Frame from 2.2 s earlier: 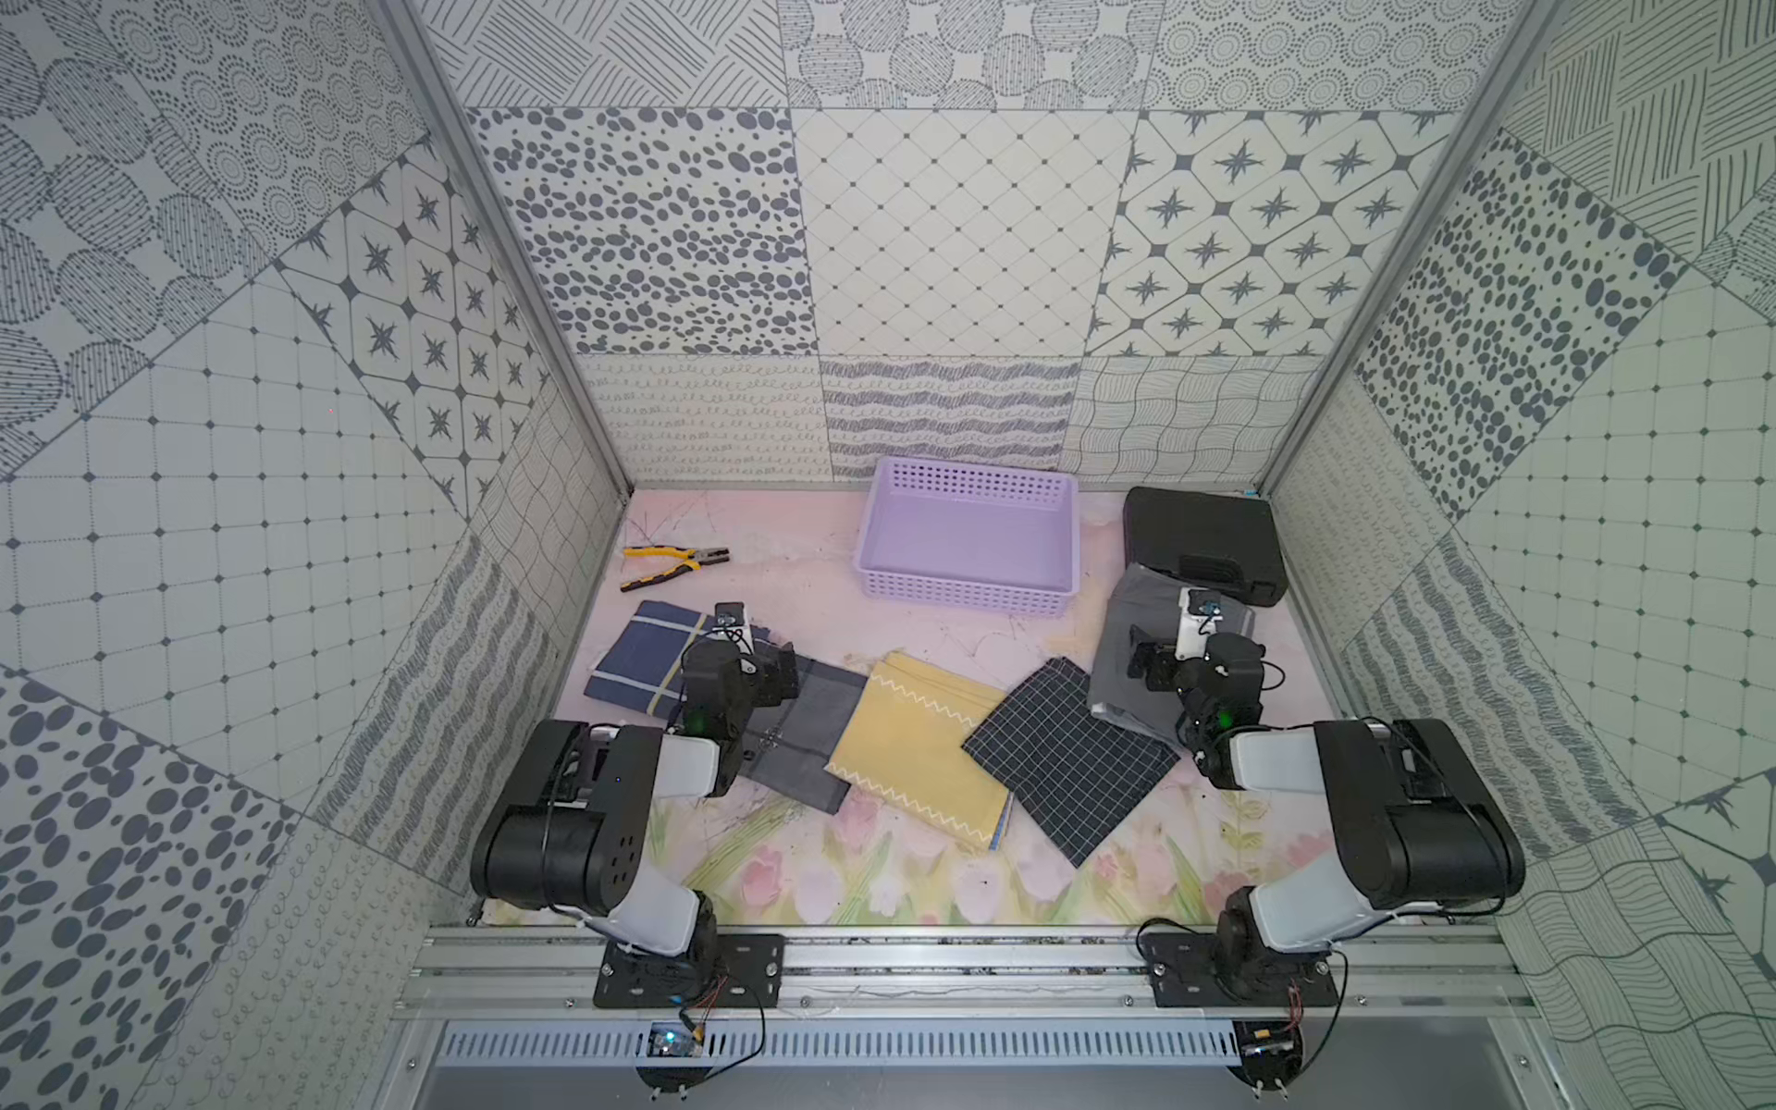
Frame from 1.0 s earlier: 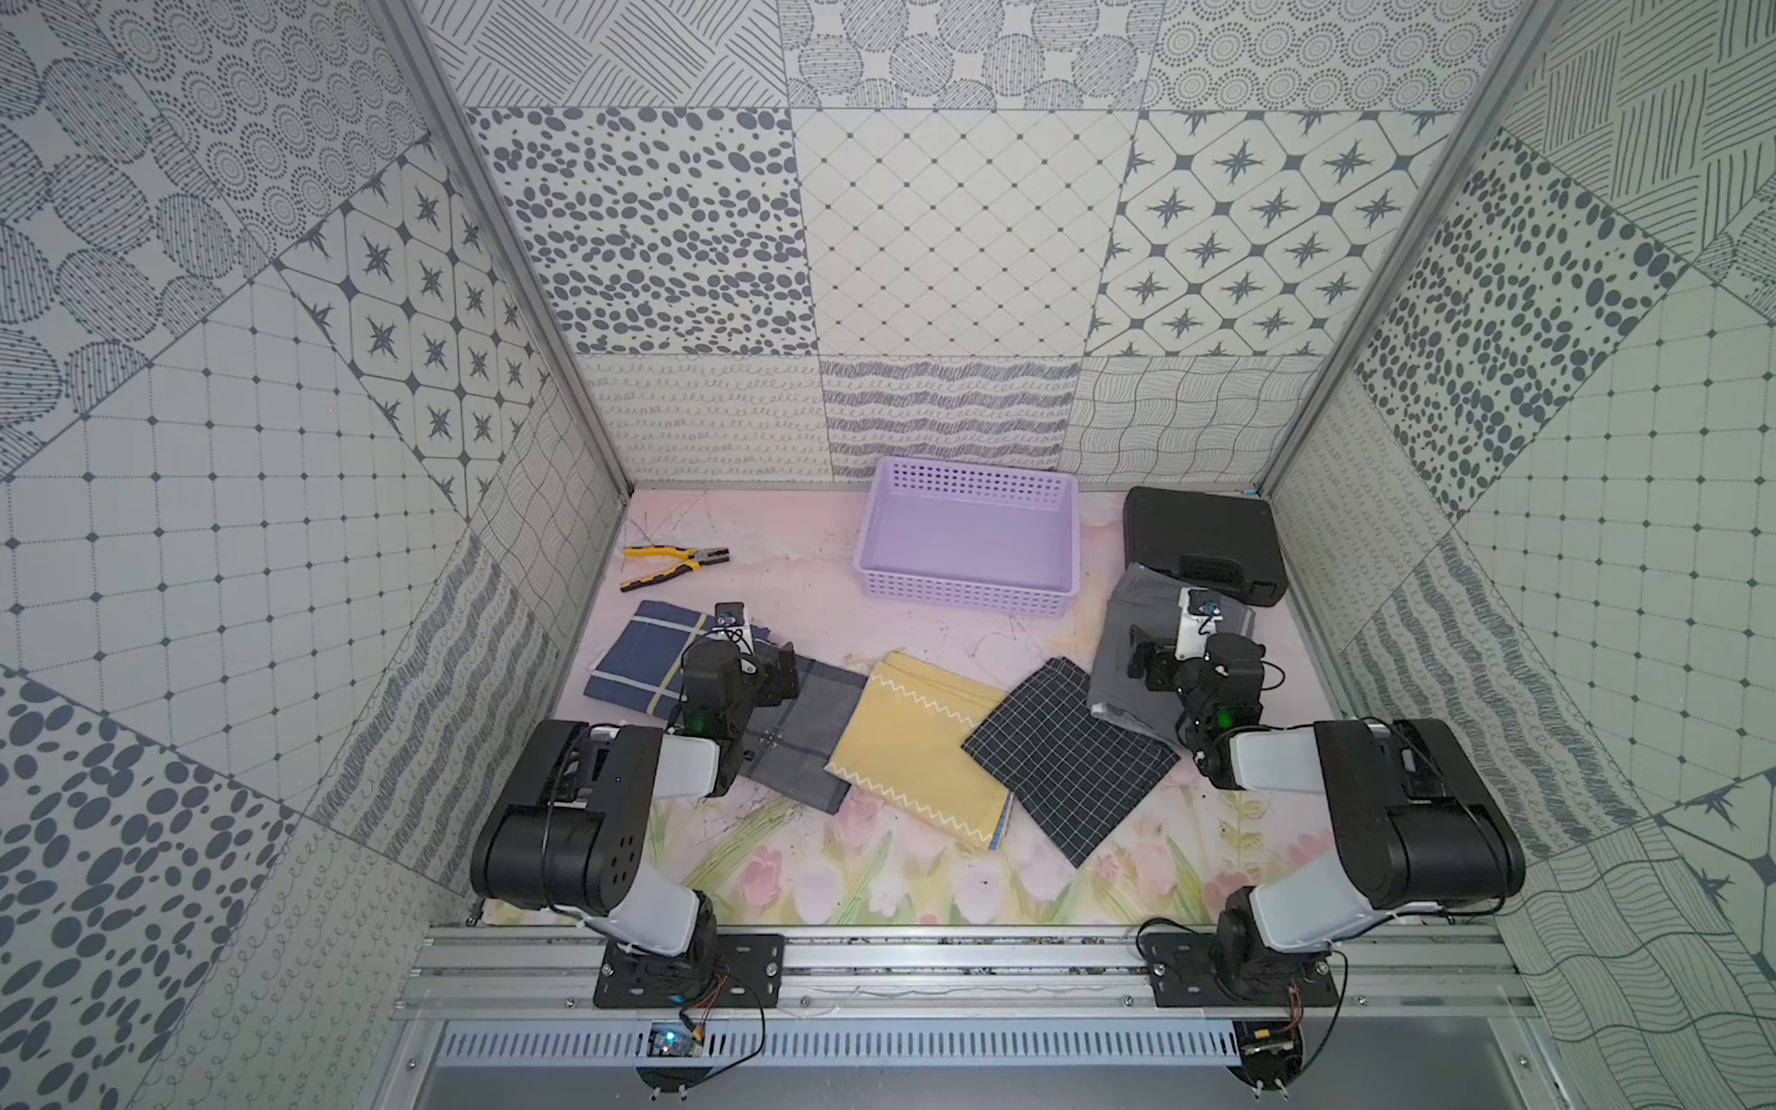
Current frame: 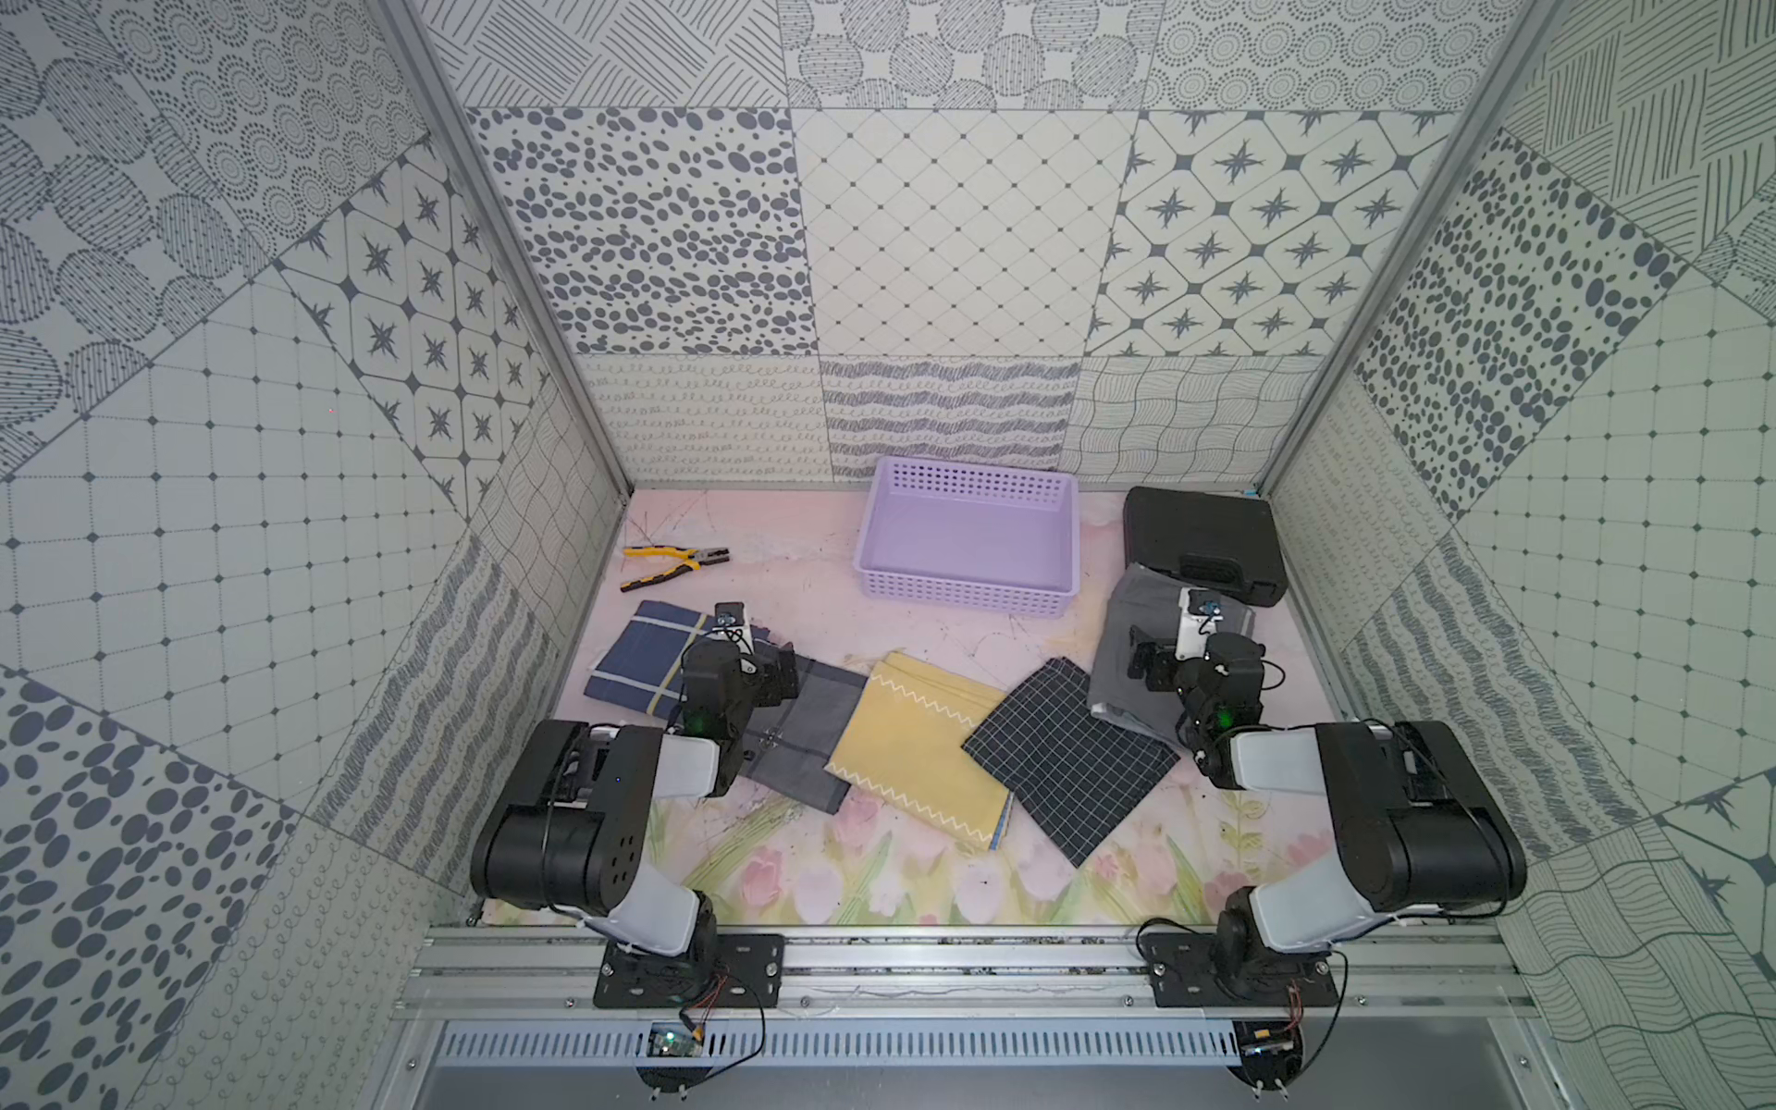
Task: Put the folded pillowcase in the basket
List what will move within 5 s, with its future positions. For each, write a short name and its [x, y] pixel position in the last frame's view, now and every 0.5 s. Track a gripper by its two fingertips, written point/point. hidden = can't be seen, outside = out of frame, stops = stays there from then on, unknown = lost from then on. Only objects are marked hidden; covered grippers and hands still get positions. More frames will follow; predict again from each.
robot's left gripper: [728, 651]/[791, 649] [686, 605]/[752, 582] [712, 636]/[774, 612] [768, 675]/[823, 660] [774, 701]/[828, 688] [776, 712]/[829, 699] [775, 716]/[829, 703] [777, 718]/[829, 705] [799, 731]/[848, 719] [868, 755]/[923, 760] [907, 742]/[966, 752]
robot's right gripper: [1131, 629]/[1194, 630] [1174, 561]/[1243, 572] [1097, 591]/[1157, 597] [1040, 598]/[1102, 602] [1070, 564]/[1112, 574] [1066, 559]/[1086, 564] [1064, 568]/[1072, 569] [1045, 572]/[1052, 574] [1028, 564]/[1069, 574] [1104, 610]/[1156, 627] [1105, 668]/[1155, 678]

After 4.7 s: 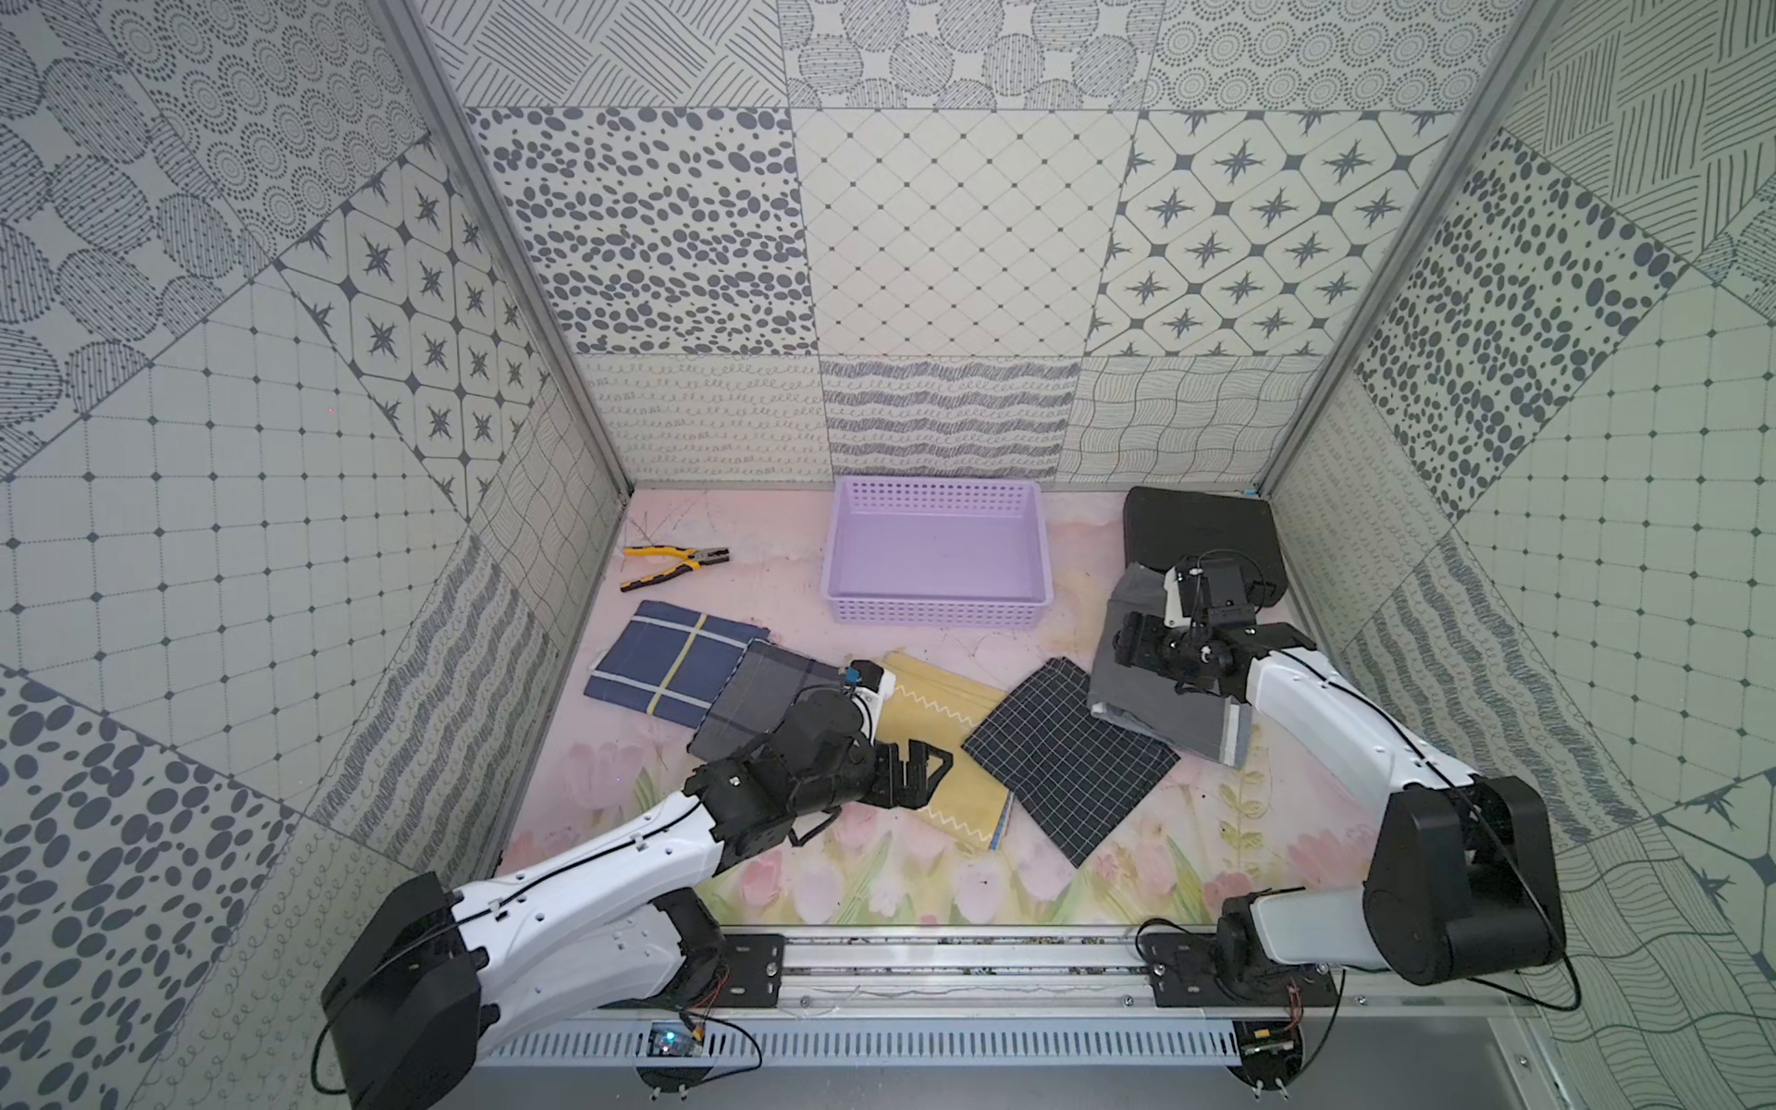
plain grey folded pillowcase: [1171, 663] [1171, 663] [1171, 663] [1171, 663] [1173, 667] [1177, 674] [1159, 710] [1150, 724] [1150, 725] [1151, 727] [1127, 716]
robot's right gripper: [1114, 641]/[1166, 657] [1089, 675]/[1138, 679] [1086, 677]/[1126, 676] [1094, 687]/[1124, 686] [1108, 693]/[1112, 692] [1125, 695]/[1129, 695] [1085, 755]/[1115, 750] [1059, 696]/[1095, 692] [1061, 688]/[1091, 687] [1076, 688]/[1079, 688] [1088, 688]/[1091, 688]

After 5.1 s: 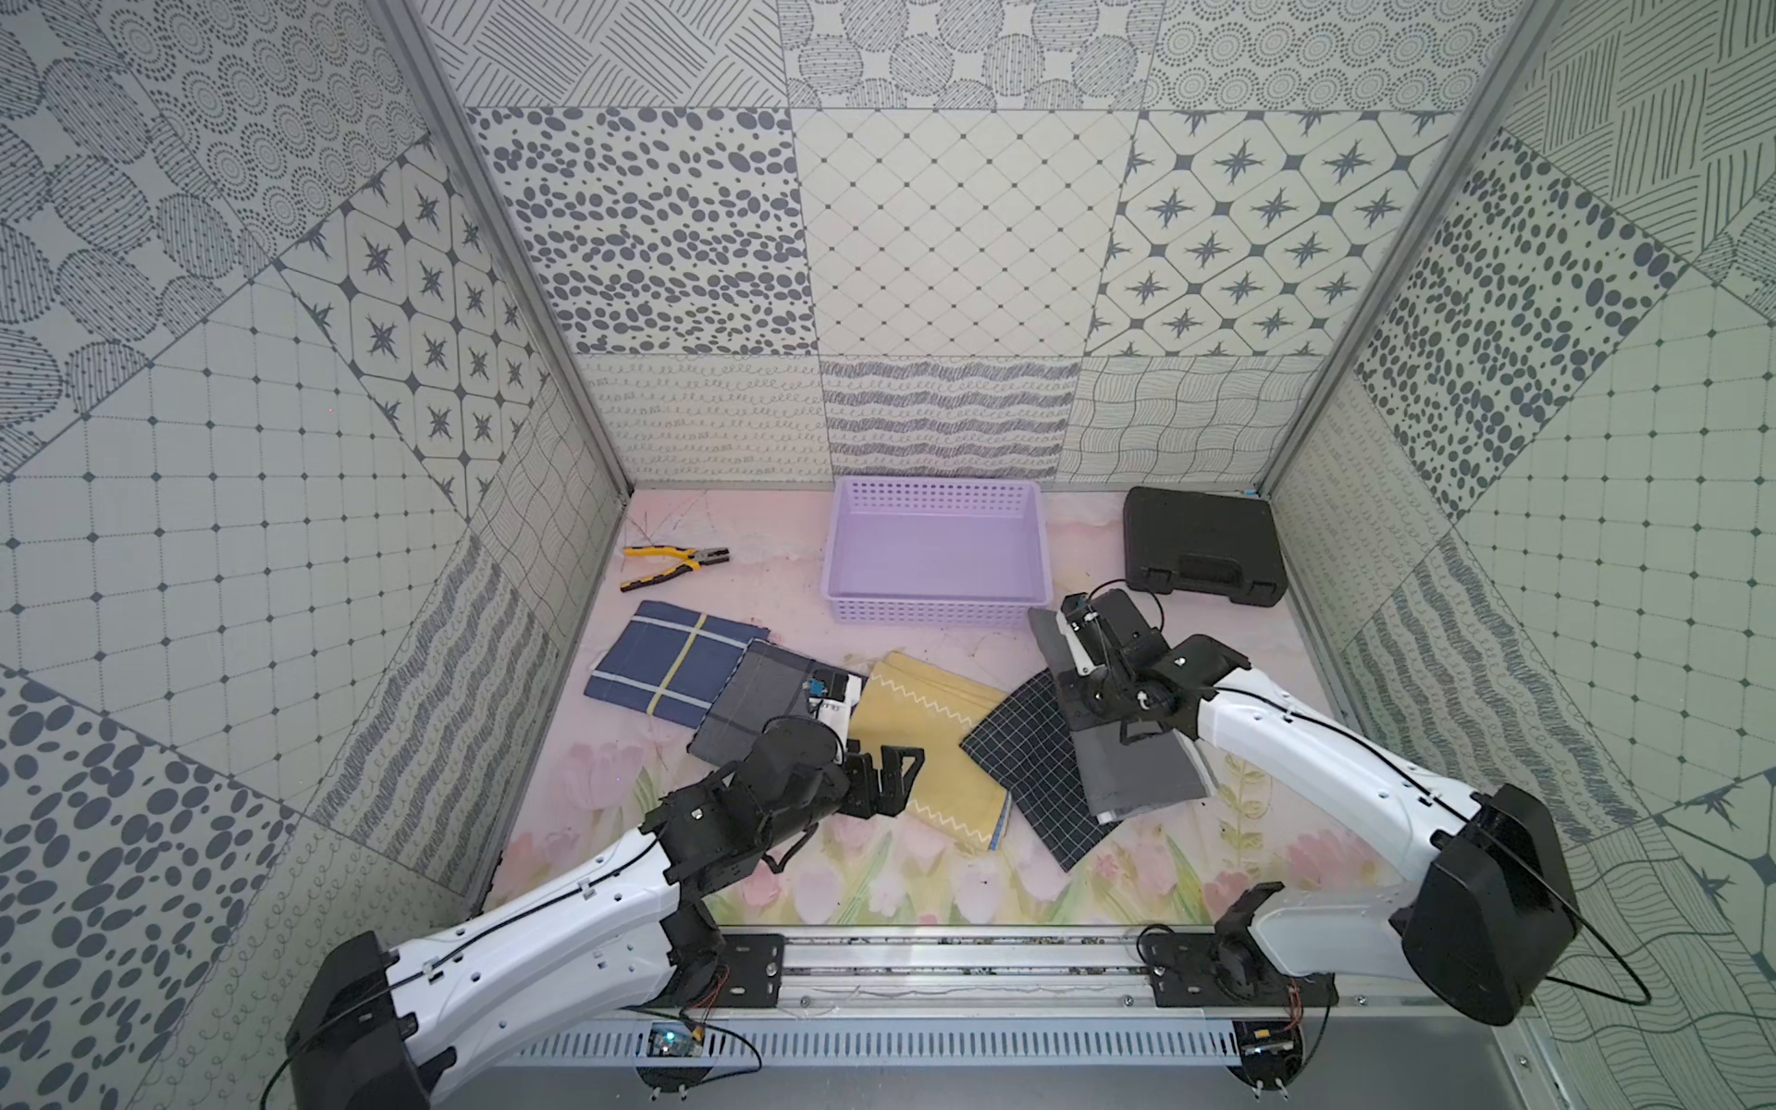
plain grey folded pillowcase: [1121, 713] [1052, 778] [1033, 793] [1032, 794] [1032, 794] [1032, 794] [1032, 794] [1035, 789] [993, 784] [951, 781] [945, 784]
robot's left gripper: [859, 744]/[921, 753] [848, 739]/[911, 749] [855, 744]/[918, 754] [896, 718]/[951, 725] [939, 716]/[981, 721] [956, 718]/[991, 723] [965, 725]/[982, 727] [973, 721]/[975, 722] [949, 718]/[951, 719] [869, 746]/[872, 746] [849, 767]/[852, 766]
robot's right gripper: [1068, 699]/[1071, 698] [984, 811]/[986, 808] [984, 828]/[1008, 796] [1065, 748]/[1111, 737] [1073, 762]/[1122, 755] [1074, 763]/[1124, 757] [1075, 763]/[1125, 757] [1076, 763]/[1126, 757] [1078, 764]/[1127, 760] [1046, 780]/[1094, 776] [1028, 778]/[1070, 784]

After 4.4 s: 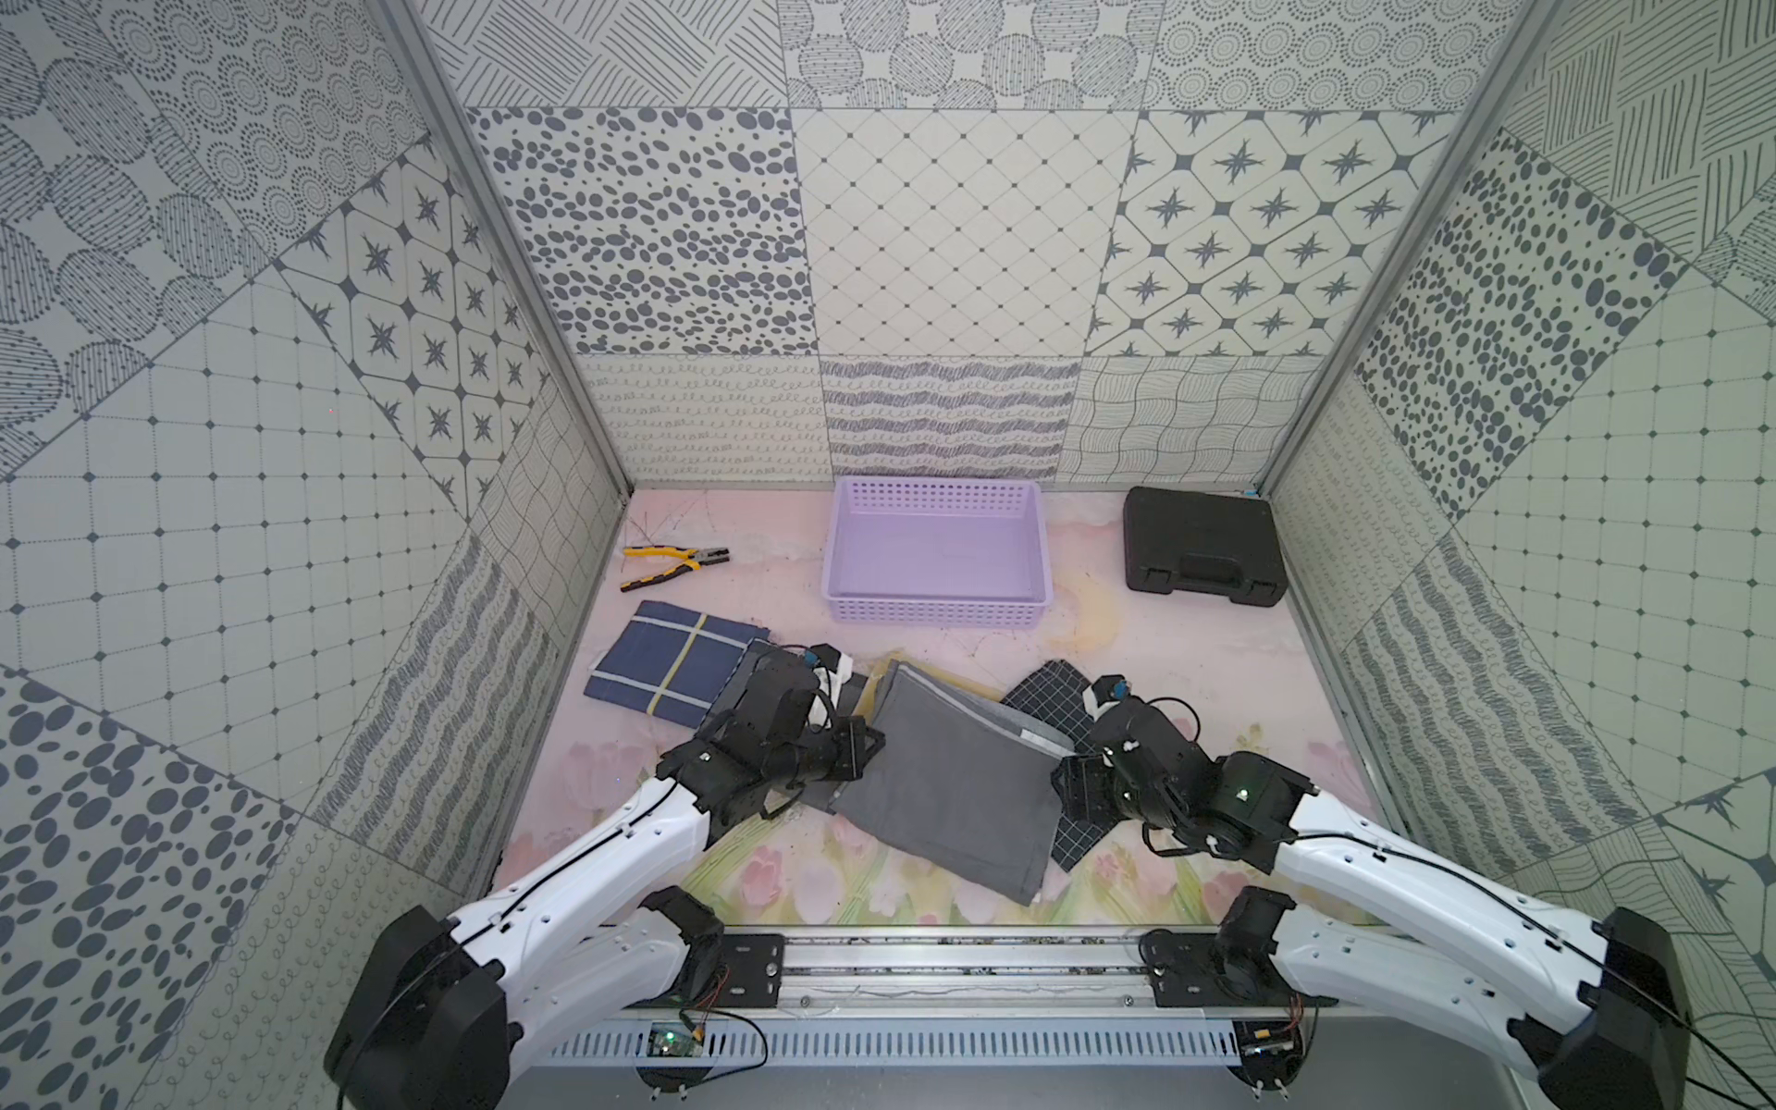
plain grey folded pillowcase: [952, 780] [946, 783] [941, 787] [935, 791] [943, 754] [951, 718] [957, 669] [954, 579] [950, 522] [942, 526] [935, 543]
robot's left gripper: [879, 739]/[881, 739] [851, 764]/[853, 764] [847, 770]/[849, 770] [848, 770]/[850, 770] [848, 768]/[851, 768] [854, 731]/[856, 731] [860, 666]/[862, 665] [863, 579]/[865, 578] [871, 523]/[873, 522] [867, 531]/[869, 530] [850, 536]/[886, 522]
robot's right gripper: [1053, 778]/[1102, 773] [1034, 779]/[1077, 784] [1011, 779]/[1050, 787] [1009, 785]/[1036, 792] [1021, 785]/[1025, 786] [1038, 741]/[1041, 742] [1044, 646]/[1047, 646] [1034, 552]/[1037, 553] [1021, 489]/[1024, 490] [1006, 504]/[1009, 505] [996, 502]/[1020, 509]

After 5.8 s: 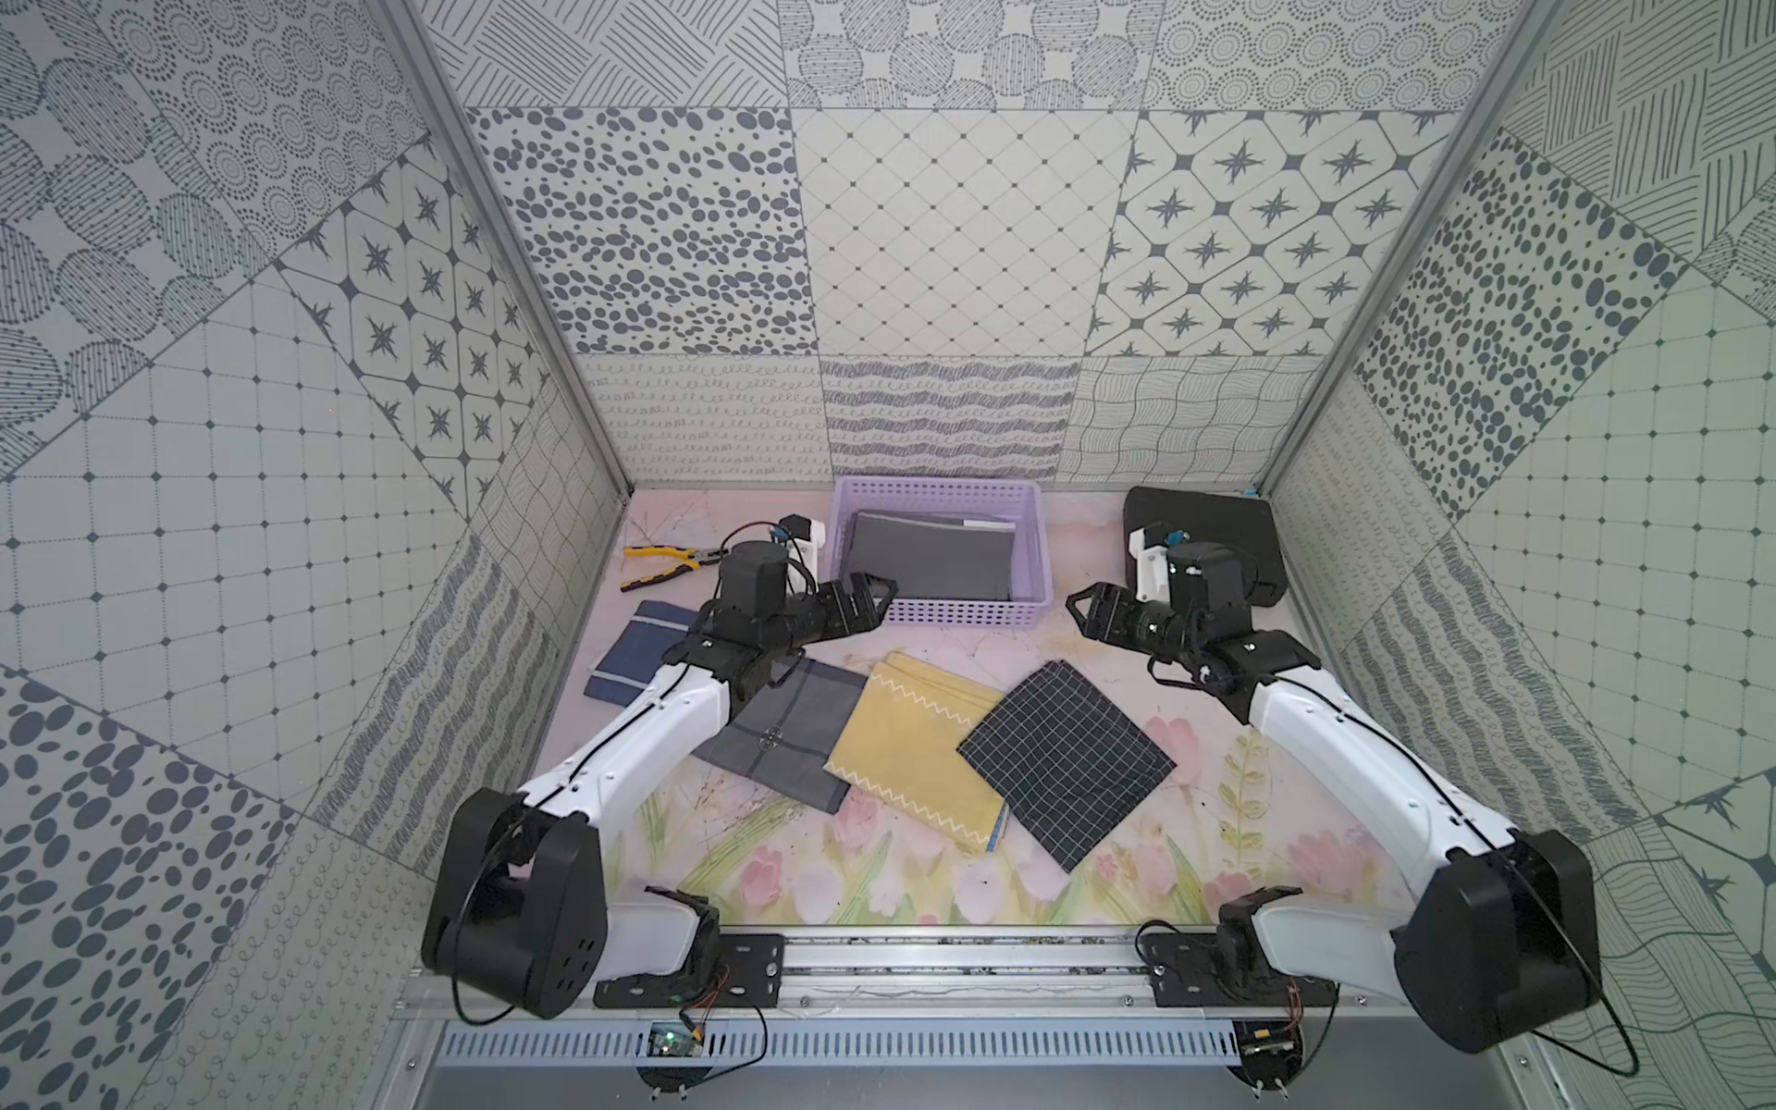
black checked folded pillowcase: [1068, 760] [1068, 760] [1068, 760] [1068, 760] [1068, 760] [1068, 760] [1060, 760] [1037, 769] [1023, 774] stops
robot's left gripper: [844, 599]/[895, 587] [886, 707]/[939, 711] [959, 709]/[1010, 717] [983, 711]/[1026, 718] [995, 722]/[1023, 727] [1002, 721]/[1020, 724] [1008, 722]/[1009, 722] [977, 739]/[979, 740] [961, 748]/[963, 748] stops
robot's right gripper: [1067, 603]/[1105, 613] [1082, 703]/[1124, 721] [1085, 714]/[1128, 733] [1089, 712]/[1131, 730] [1090, 714]/[1132, 732] [1092, 713]/[1135, 732] [1094, 718]/[1138, 737] [1086, 745]/[1129, 764] [1078, 770]/[1121, 787] [1075, 760]/[1097, 769] [1085, 765]/[1087, 765]

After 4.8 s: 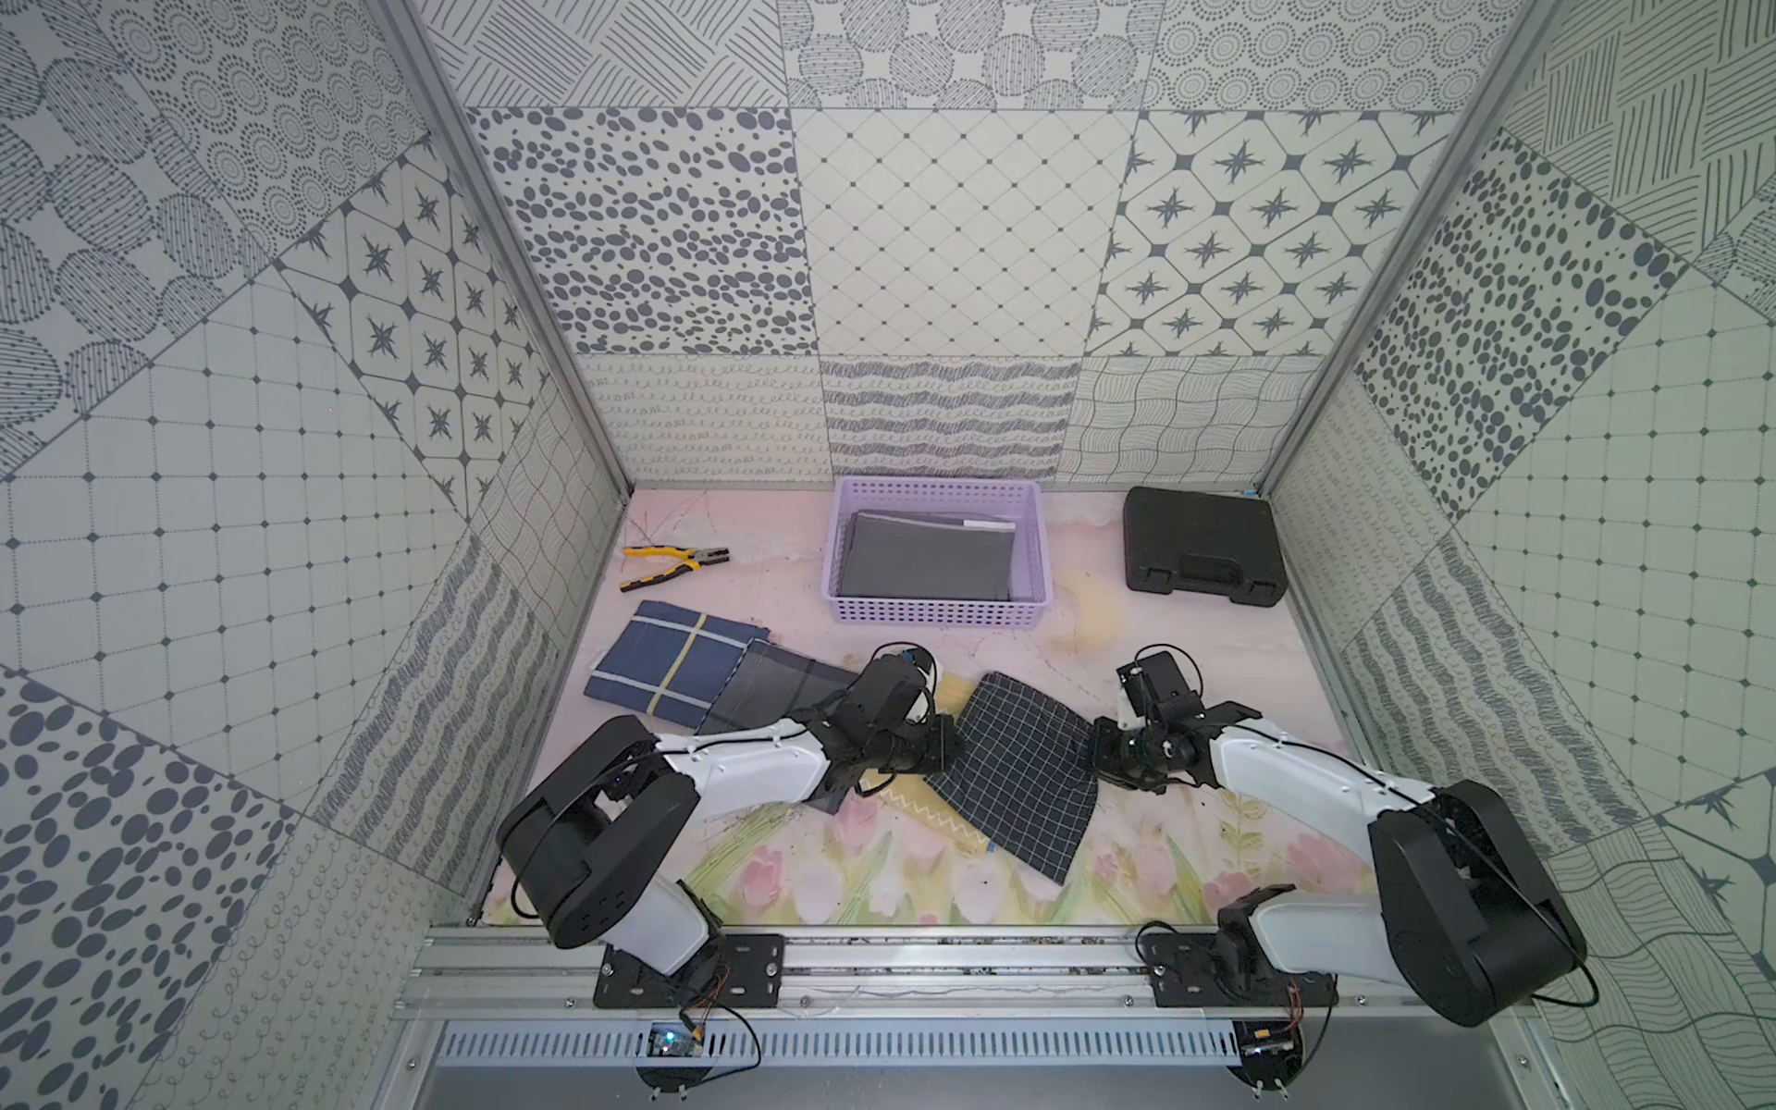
black checked folded pillowcase: [1016, 774] [1018, 763] [1021, 708] [986, 627] [952, 547] [941, 529] [935, 521] [935, 529] [932, 549] stops
robot's left gripper: [962, 748]/[964, 747] [962, 741]/[964, 741] [951, 694]/[952, 694] [915, 630]/[917, 629] [888, 567]/[889, 566] [877, 535]/[879, 535] [882, 543]/[884, 542] [871, 546]/[895, 538] [848, 520]/[899, 504] [837, 619]/[890, 607] [831, 716]/[887, 708]
robot's right gripper: [1084, 766]/[1087, 767] [1088, 741]/[1090, 742] [1088, 684]/[1090, 685] [1059, 587]/[1061, 588] [1014, 500]/[1016, 500] [987, 469]/[989, 469] [987, 481]/[989, 481] [979, 484]/[997, 486] [1006, 488]/[1038, 493] [1043, 616]/[1079, 621] [1021, 735]/[1060, 739]

